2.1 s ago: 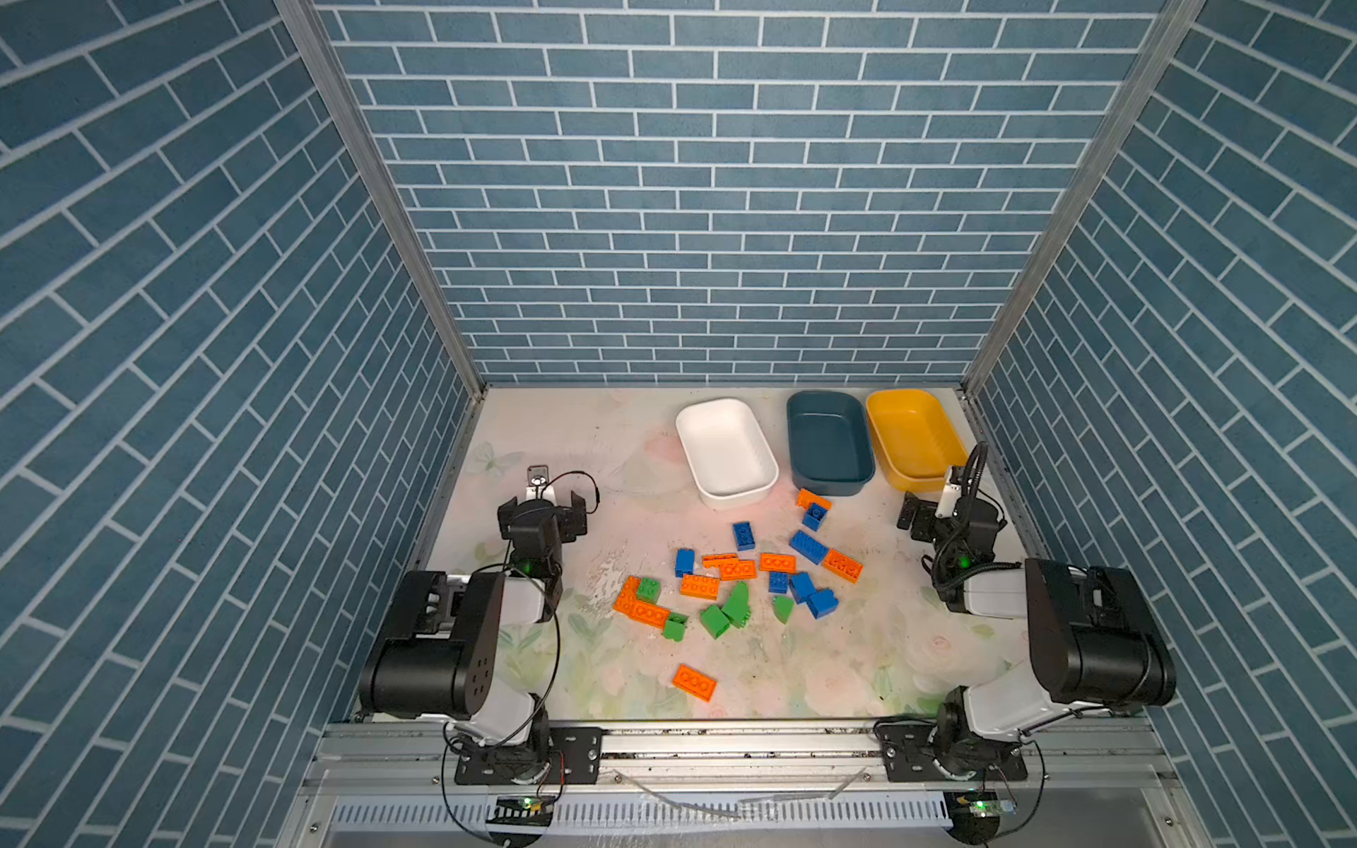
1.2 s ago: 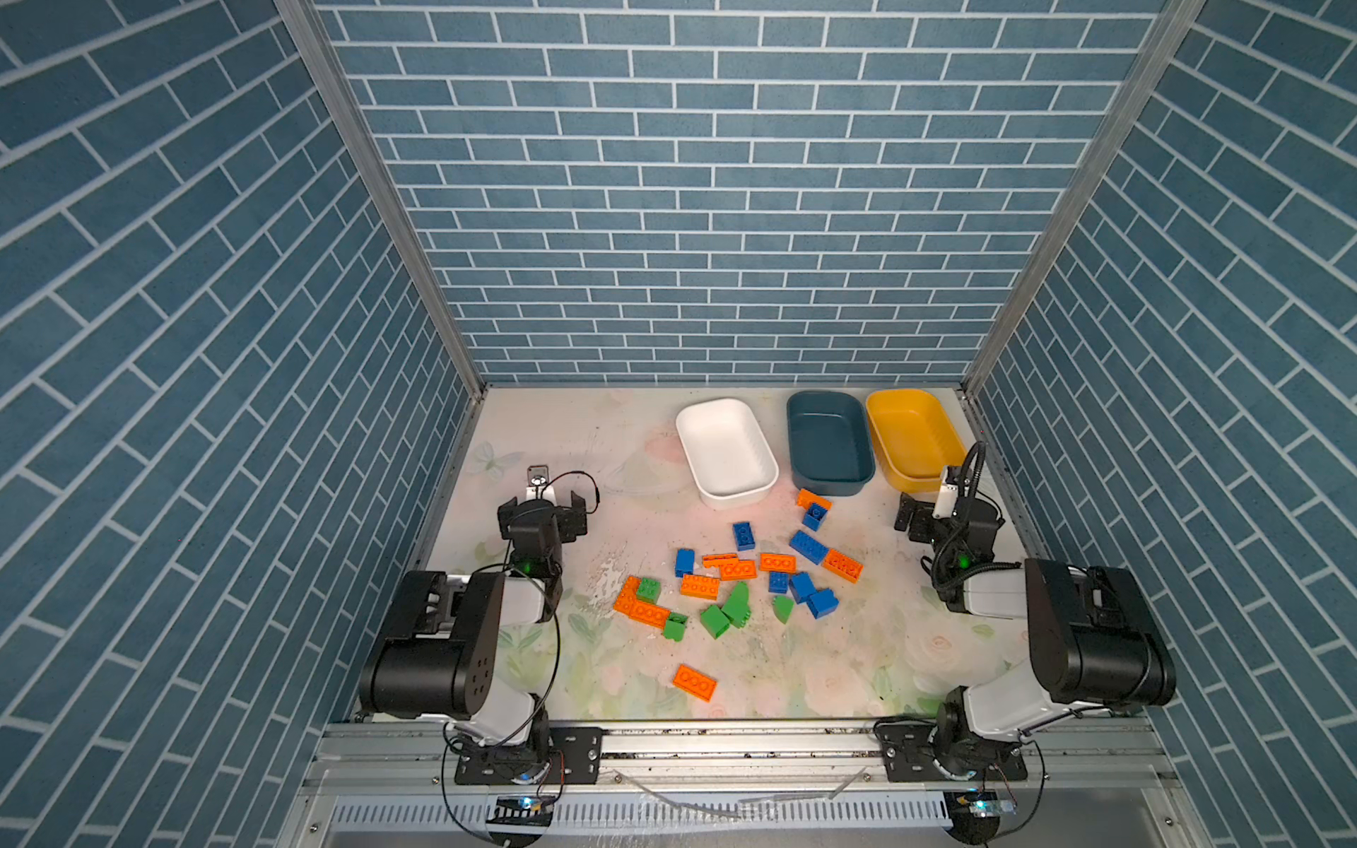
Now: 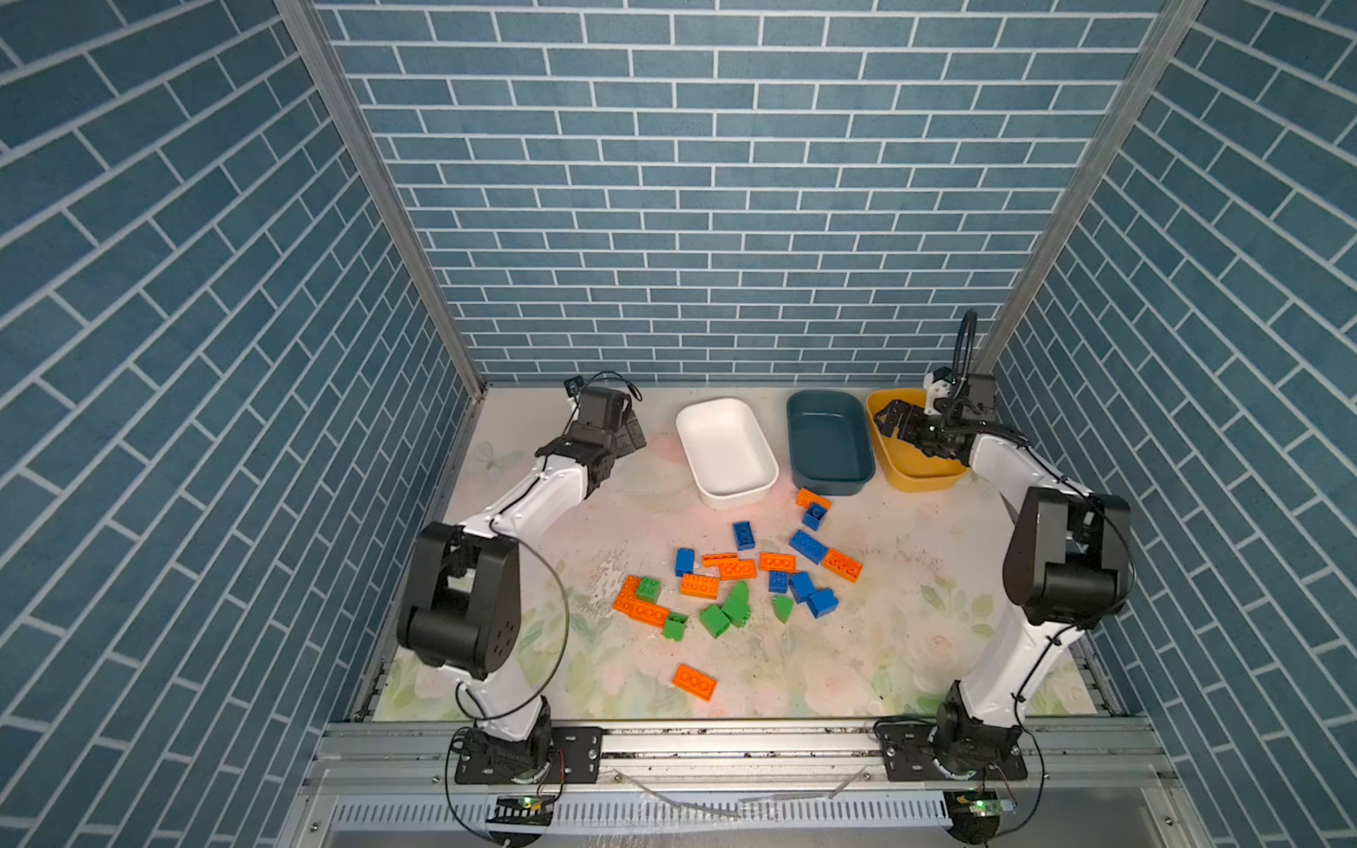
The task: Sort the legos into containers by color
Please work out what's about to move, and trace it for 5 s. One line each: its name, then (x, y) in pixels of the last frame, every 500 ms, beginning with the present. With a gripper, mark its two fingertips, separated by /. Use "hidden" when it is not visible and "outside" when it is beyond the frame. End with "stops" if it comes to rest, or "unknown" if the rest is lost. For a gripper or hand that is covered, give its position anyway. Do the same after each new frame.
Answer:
white container: (727, 449) (727, 449) (702, 449) (680, 449) stops
dark teal container: (829, 441) (823, 441) (789, 441) (762, 444) stops
yellow container: (914, 439) (903, 443) (870, 448) (845, 454) stops
robot's left gripper: (582, 443)/(629, 425) (652, 459)/(695, 445) (649, 456)/(693, 448) (623, 459)/(667, 450) (631, 482)/(675, 470) (640, 485)/(683, 473) (612, 488)/(658, 478) (608, 488)/(655, 478) (602, 474)/(651, 462) (623, 475)/(671, 461) (625, 476)/(672, 462)
robot's right gripper: (875, 416)/(911, 433) (843, 439)/(864, 447) (814, 448)/(830, 451) (791, 461)/(805, 462) (790, 476)/(802, 474) (794, 479)/(811, 475) (806, 467)/(823, 464) (787, 462)/(803, 462) (808, 472)/(843, 476) (800, 518)/(833, 529) (800, 522)/(830, 529)

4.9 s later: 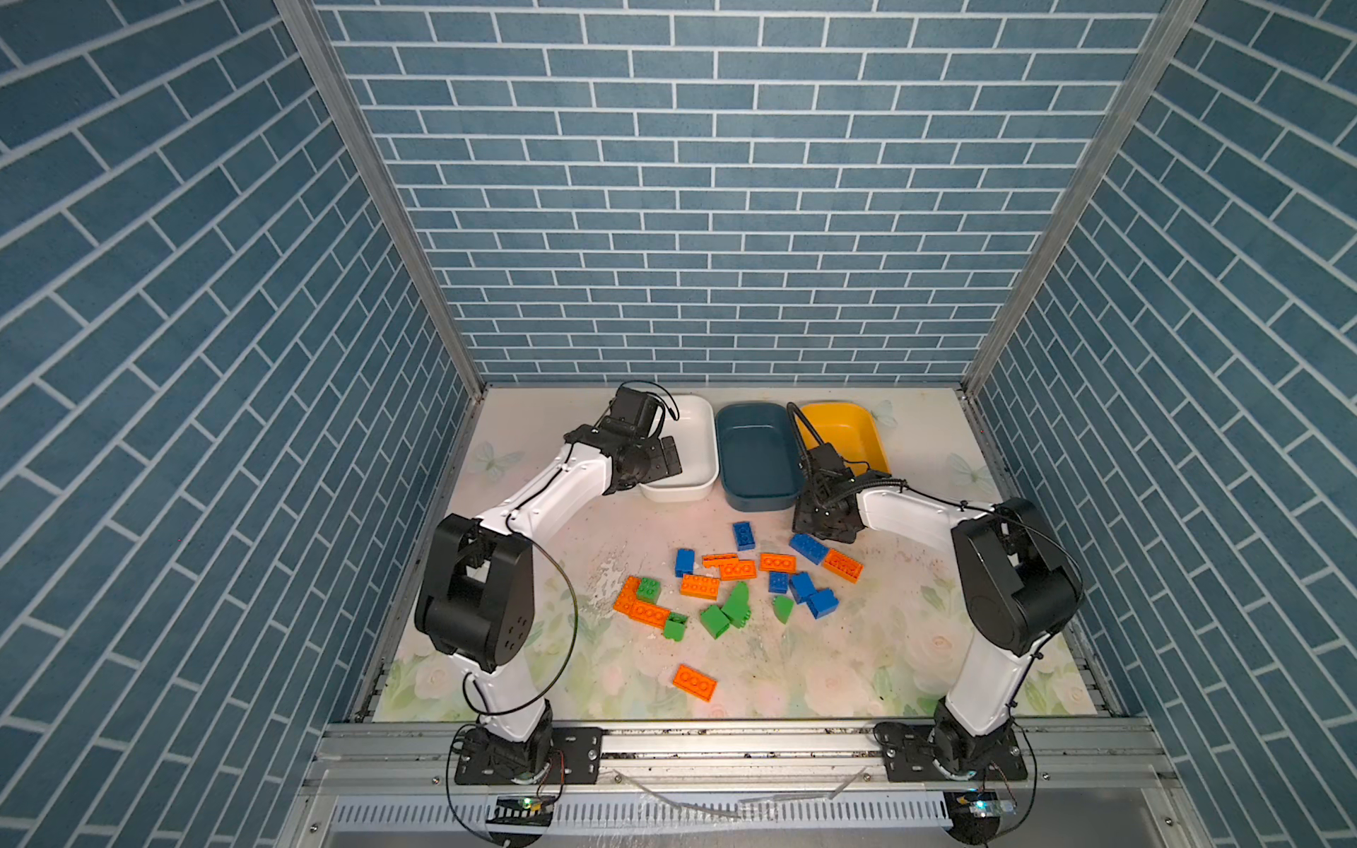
orange brick: hidden (816, 509) (816, 509) (816, 509) (816, 509) (816, 509) hidden hidden hidden hidden (755, 469)
robot's left gripper: (625, 476)/(672, 462) (626, 476)/(673, 462) (638, 476)/(687, 466) (653, 482)/(701, 476) (675, 470)/(723, 474) (687, 465)/(733, 472) (680, 462)/(726, 471) (680, 465)/(726, 473) (668, 461)/(714, 470) (664, 460)/(710, 468) (681, 475)/(726, 479)
robot's right gripper: (800, 522)/(830, 529) (808, 521)/(823, 524) (811, 490)/(825, 490) (821, 448)/(834, 449) (816, 456)/(847, 458) (811, 504)/(851, 511) (799, 506)/(837, 513) (800, 505)/(836, 513) (800, 503)/(829, 509) (769, 496)/(796, 492) (747, 471)/(773, 469)

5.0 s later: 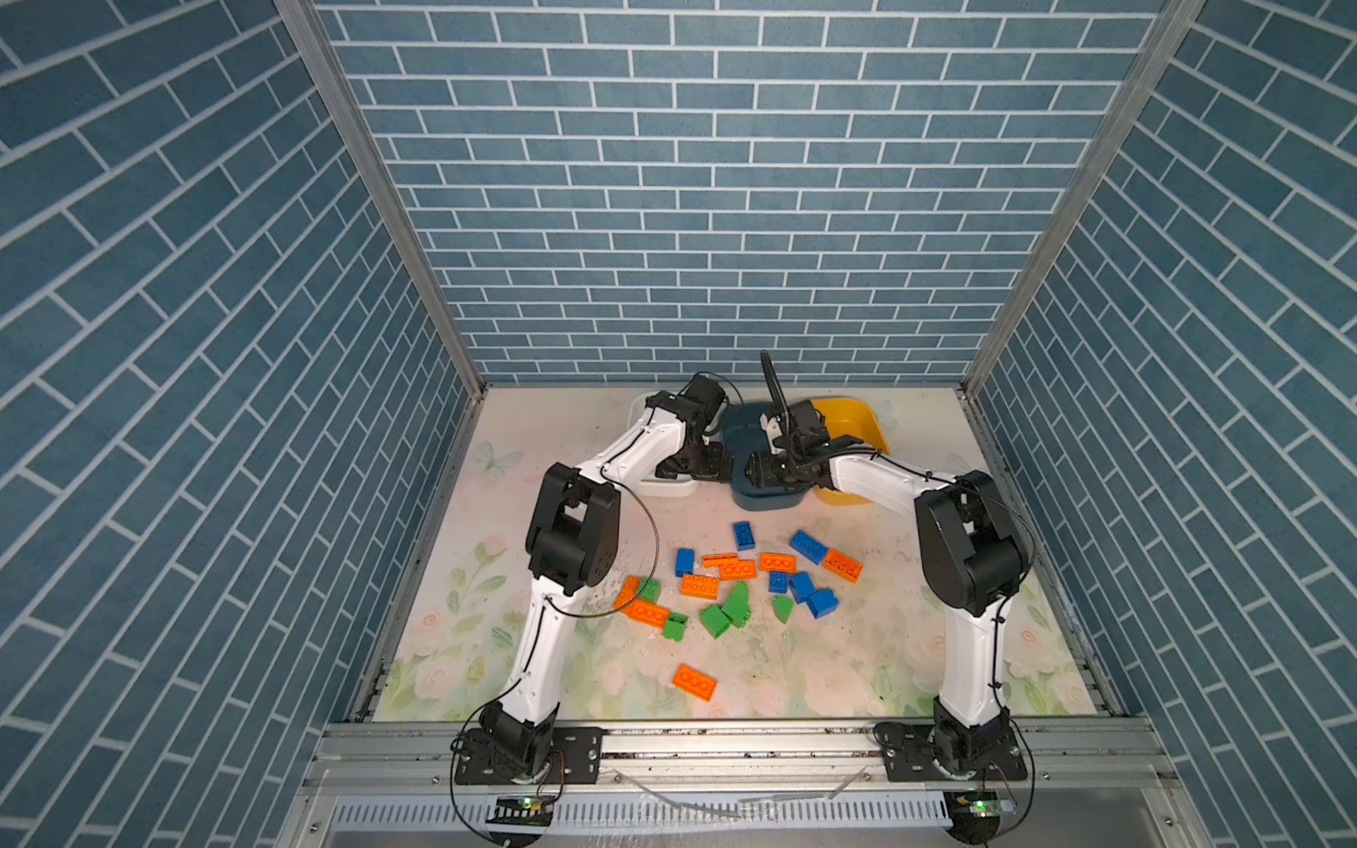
robot's left gripper: (681, 476)/(726, 479) (689, 477)/(734, 477) (647, 456)/(694, 453) (606, 453)/(653, 447) (615, 449)/(661, 447) (635, 449)/(677, 446) (617, 470)/(662, 469) (617, 539)/(665, 544) (635, 578)/(666, 583) (642, 586)/(658, 590) (666, 462)/(683, 463)
robot's right gripper: (747, 472)/(773, 469) (743, 475)/(772, 473) (733, 477)/(762, 477) (717, 452)/(744, 453) (754, 438)/(787, 442) (783, 450)/(812, 460) (783, 457)/(813, 466) (799, 453)/(840, 463) (812, 434)/(853, 447) (816, 433)/(857, 447) (818, 444)/(859, 457)

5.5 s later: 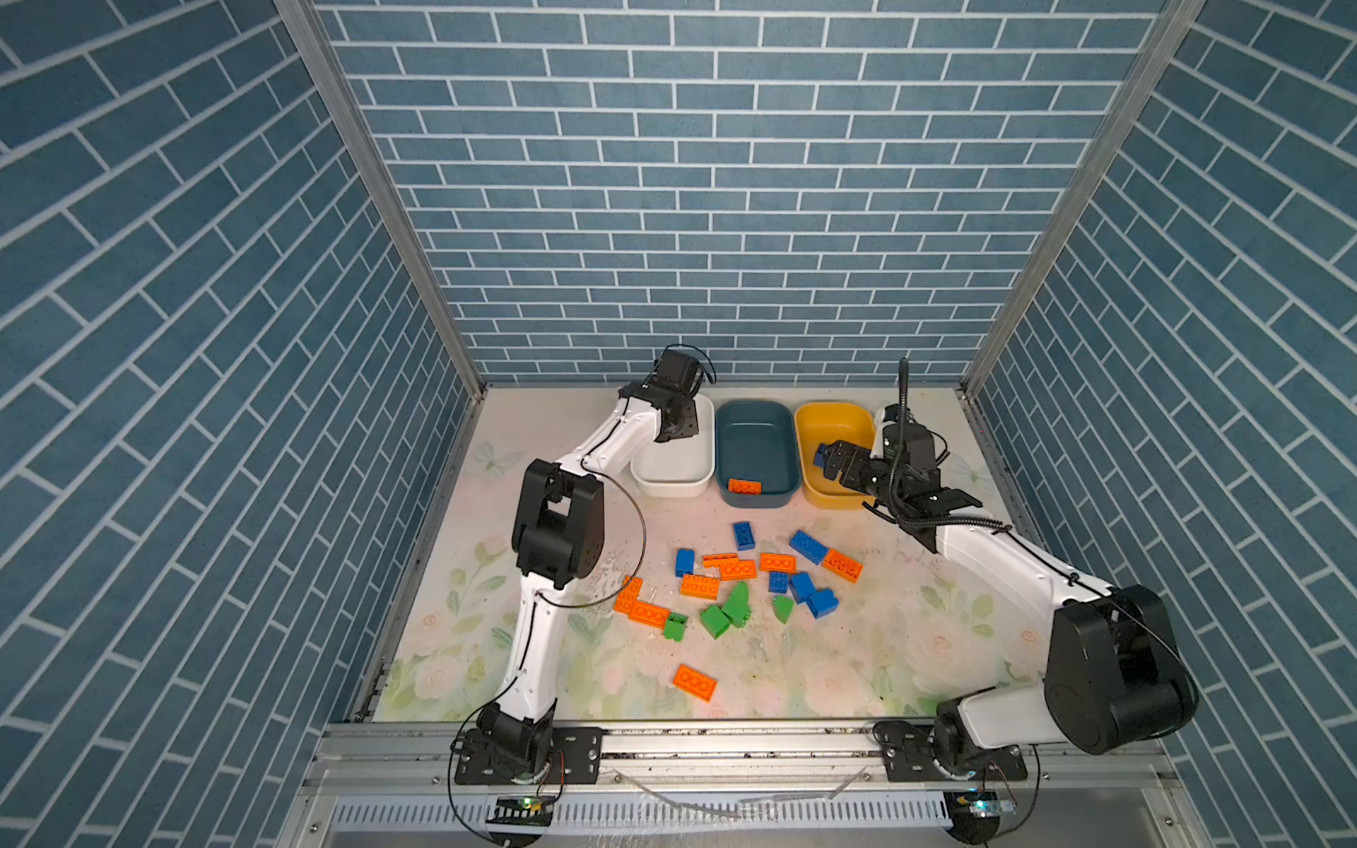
long blue brick: (808, 547) (808, 547) (808, 547) (808, 547) hidden hidden hidden hidden (852, 471) (852, 471) hidden
robot's left gripper: (667, 426)/(683, 424) (662, 427)/(702, 418) (651, 418)/(696, 406) (632, 423)/(679, 412) (627, 426)/(675, 414) (626, 426)/(676, 416) (625, 431)/(675, 422) (618, 436)/(670, 429) (623, 443)/(674, 438) (641, 450)/(690, 446) (648, 452)/(696, 449)
robot's right gripper: (825, 450)/(866, 465) (818, 484)/(859, 498) (805, 541)/(841, 542) (802, 554)/(825, 544) (803, 552)/(816, 545) (802, 509)/(816, 502) (831, 457)/(845, 457) (838, 451)/(852, 449) (826, 465)/(873, 459) (840, 503)/(889, 520) (808, 545)/(852, 553)

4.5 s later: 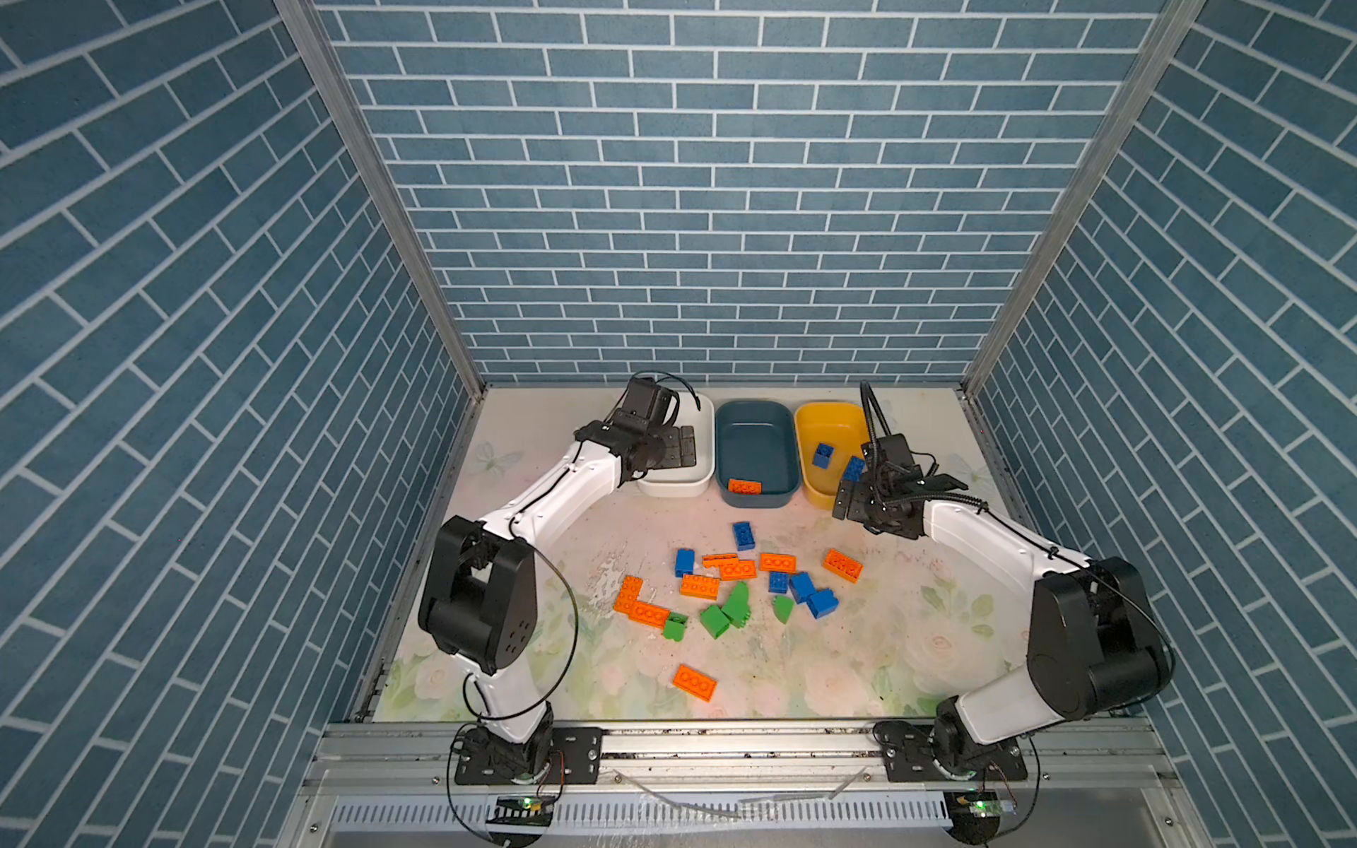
orange brick: (842, 564) (842, 564) (842, 572) hidden (784, 473) (766, 452) stops
robot's left gripper: (641, 450)/(690, 446) (648, 452)/(696, 449) (648, 454)/(696, 450) (649, 463)/(697, 461) (651, 503)/(700, 503) (656, 534)/(701, 537) (673, 558)/(702, 561) (674, 569)/(694, 572) (679, 534)/(694, 536) (770, 448)/(784, 449) (815, 446)/(839, 447)
robot's right gripper: (840, 503)/(889, 520) (808, 545)/(852, 553) (822, 573)/(849, 574) (823, 548)/(837, 548) (777, 478)/(789, 478) (755, 443)/(781, 444) (753, 434)/(795, 434) (785, 420)/(830, 425) (821, 435)/(866, 448) (874, 449)/(919, 474) (884, 455)/(930, 481)

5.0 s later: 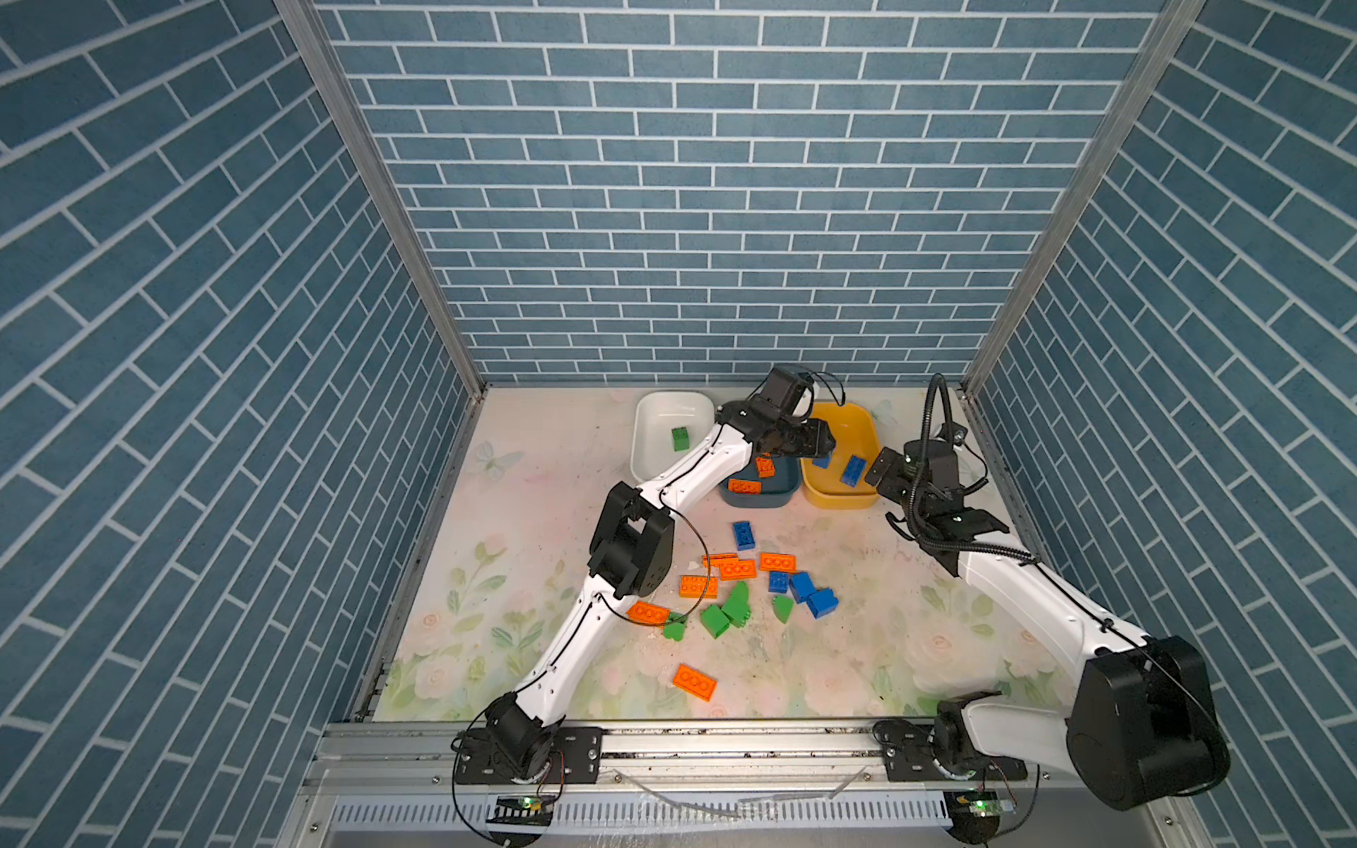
small blue brick: (744, 534) (744, 534) (744, 534) (744, 534) hidden hidden hidden hidden hidden hidden (835, 464)
robot's left gripper: (815, 443)/(837, 444) (801, 467)/(843, 474) (724, 493)/(773, 505) (648, 501)/(699, 496) (644, 509)/(694, 500) (643, 512)/(692, 502) (648, 510)/(699, 506) (645, 497)/(694, 495) (629, 494)/(677, 492) (667, 502)/(712, 522) (693, 528)/(715, 568)
robot's right gripper: (884, 455)/(930, 481) (876, 458)/(921, 483) (828, 472)/(869, 485) (751, 529)/(788, 523) (728, 536)/(754, 526) (733, 533)/(750, 527) (738, 533)/(751, 527) (757, 502)/(770, 496) (835, 471)/(849, 472) (836, 446)/(855, 448) (827, 431)/(873, 438)

